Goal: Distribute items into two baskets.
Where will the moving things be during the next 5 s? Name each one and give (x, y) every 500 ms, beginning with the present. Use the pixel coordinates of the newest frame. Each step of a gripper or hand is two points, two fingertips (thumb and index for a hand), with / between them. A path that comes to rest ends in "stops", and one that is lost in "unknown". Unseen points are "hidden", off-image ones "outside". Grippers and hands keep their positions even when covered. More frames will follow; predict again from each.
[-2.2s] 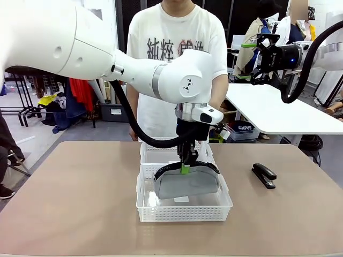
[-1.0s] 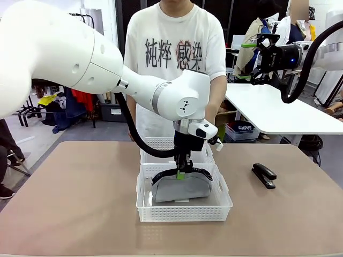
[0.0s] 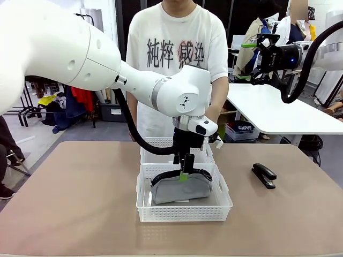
hand on the right: (197, 134)/(202, 150) (199, 134)/(203, 152) (200, 134)/(204, 152) (200, 134)/(205, 152) (199, 134)/(204, 151) (197, 133)/(203, 150) (202, 134)/(207, 146) (208, 135)/(211, 141) (209, 137)/(212, 140) (207, 139)/(210, 143) (207, 140)/(210, 143)
robot's left gripper: (183, 179)/(177, 165) (183, 177)/(177, 162) (183, 177)/(177, 162) (183, 177)/(177, 162) (183, 177)/(177, 162) (181, 164)/(172, 153) (163, 118)/(149, 120) (135, 89)/(123, 102) (137, 90)/(125, 104) (132, 86)/(120, 103) (105, 48)/(98, 76)

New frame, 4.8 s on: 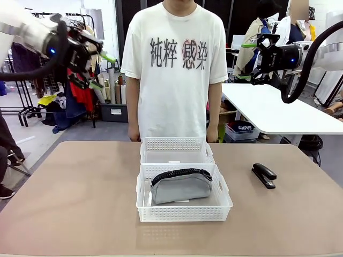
hand on the left: (139, 140)/(136, 143) (139, 140)/(136, 143) (138, 140)/(136, 143) (137, 139)/(134, 143) (136, 139)/(133, 143) (136, 139)/(133, 143) (135, 139)/(133, 143) (135, 139)/(132, 143) (134, 139)/(131, 143) (133, 139)/(130, 143) (131, 140)/(128, 144)
hand on the right: (207, 140)/(210, 143) (207, 140)/(210, 143) (207, 140)/(210, 143) (206, 139)/(208, 143) (205, 139)/(208, 143) (205, 139)/(207, 143) (205, 139)/(207, 143) (218, 116)/(221, 121) (232, 107)/(248, 112) (230, 117)/(252, 126) (227, 122)/(250, 133)
robot's left gripper: (114, 64)/(105, 89) (100, 37)/(99, 67) (104, 36)/(106, 67) (110, 41)/(110, 71) stops

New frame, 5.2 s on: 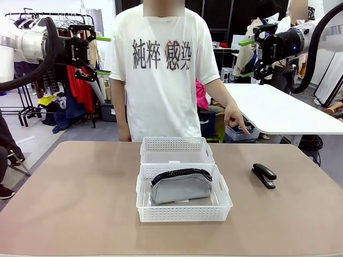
hand on the right: (226, 124)/(250, 135) (227, 123)/(250, 134) (228, 123)/(251, 135) (228, 124)/(250, 137) (227, 125)/(249, 138) (228, 126)/(250, 139) (228, 126)/(250, 140) (227, 126)/(249, 141) stops
robot's right gripper: (242, 73)/(240, 45) (242, 73)/(240, 44) (243, 76)/(240, 49) (258, 91)/(245, 74) (278, 100)/(260, 98) (283, 103)/(263, 105) (283, 103)/(264, 105) (287, 118)/(267, 124) (280, 150)/(260, 153) (281, 158)/(260, 161) (281, 159)/(260, 162)

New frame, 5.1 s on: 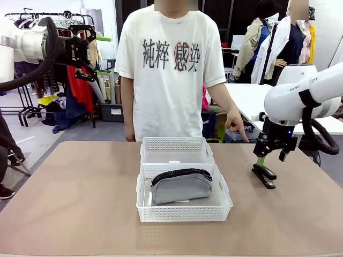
black stapler: (264, 175) (264, 175) (264, 175) (265, 175) (265, 168) (266, 144) (267, 114) (267, 92) (267, 79) stops
hand on the right: (227, 127)/(248, 142) (227, 128)/(247, 143) (226, 128)/(246, 143) (225, 129)/(246, 144) (225, 129)/(246, 144) (225, 127)/(247, 140) (218, 128)/(233, 136) (205, 134)/(209, 137) (202, 134)/(203, 138) (204, 132)/(205, 137) (204, 129)/(206, 135)
robot's right gripper: (281, 160)/(260, 164) (279, 169)/(259, 172) (278, 173)/(259, 176) (273, 176)/(264, 177) (272, 171)/(265, 172) (273, 145)/(266, 145) (274, 115)/(266, 114) (277, 90)/(268, 89) (276, 78)/(267, 77) stops

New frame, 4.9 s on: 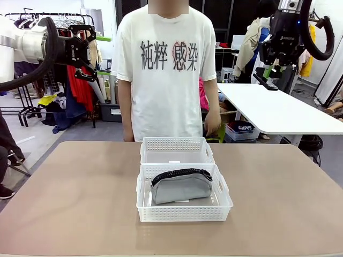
black stapler: (267, 79) (267, 79) (267, 79) (267, 79) (244, 91) (222, 102) (200, 113) (194, 119) (194, 120) (191, 124) (180, 139)
hand on the right: (205, 130)/(207, 136) (197, 124)/(201, 133) (188, 118)/(194, 130) (187, 117)/(192, 130) (189, 116)/(193, 130) (189, 116)/(192, 129) stops
robot's right gripper: (276, 77)/(267, 77) (276, 77)/(267, 77) (276, 77)/(267, 77) (275, 78)/(267, 77) (255, 89)/(249, 90) (231, 98)/(227, 101) (209, 109)/(207, 112) (201, 116)/(200, 120) (202, 116)/(200, 120) (197, 121)/(196, 125) (185, 137)/(184, 140)

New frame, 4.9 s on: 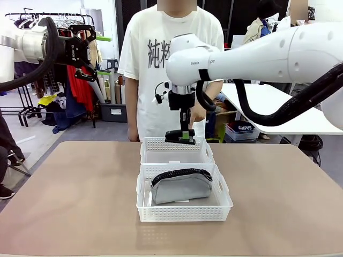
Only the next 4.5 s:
black stapler: (180, 137) (180, 147) (180, 152) (179, 156) (179, 158) stops
robot's right gripper: (186, 134)/(186, 138) (185, 143)/(185, 147) (185, 148)/(185, 152) (184, 152)/(184, 156) (184, 153)/(184, 157) (183, 150)/(184, 159) (181, 144)/(182, 155) (180, 138)/(179, 148) (180, 140)/(179, 150) (183, 140)/(178, 147)

